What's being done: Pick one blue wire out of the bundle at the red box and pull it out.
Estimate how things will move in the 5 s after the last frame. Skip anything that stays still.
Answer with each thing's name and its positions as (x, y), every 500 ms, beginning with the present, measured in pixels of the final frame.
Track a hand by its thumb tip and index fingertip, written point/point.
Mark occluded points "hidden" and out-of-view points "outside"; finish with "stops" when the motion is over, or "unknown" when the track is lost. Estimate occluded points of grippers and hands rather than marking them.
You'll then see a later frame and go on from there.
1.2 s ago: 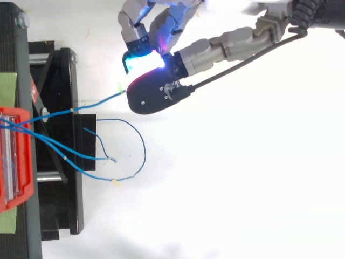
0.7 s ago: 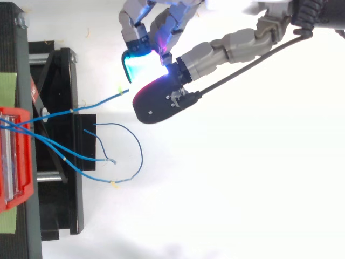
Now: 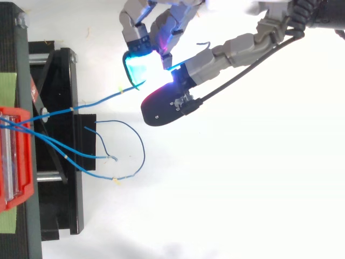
blue wire: (105, 99) (105, 100) (105, 99) (109, 97) (110, 101) (113, 119) (116, 134) (133, 133) (144, 150) (134, 166) (128, 170)
robot hand with glowing fingertips: (146, 105)/(141, 84) (141, 102)/(140, 85) (137, 99)/(140, 85) (137, 100)/(140, 85) (135, 106)/(140, 92) (143, 124)/(147, 113) (154, 135)/(158, 127) (185, 132)/(188, 126) (212, 137)/(213, 131) (202, 142)/(200, 135) (196, 143)/(192, 137)

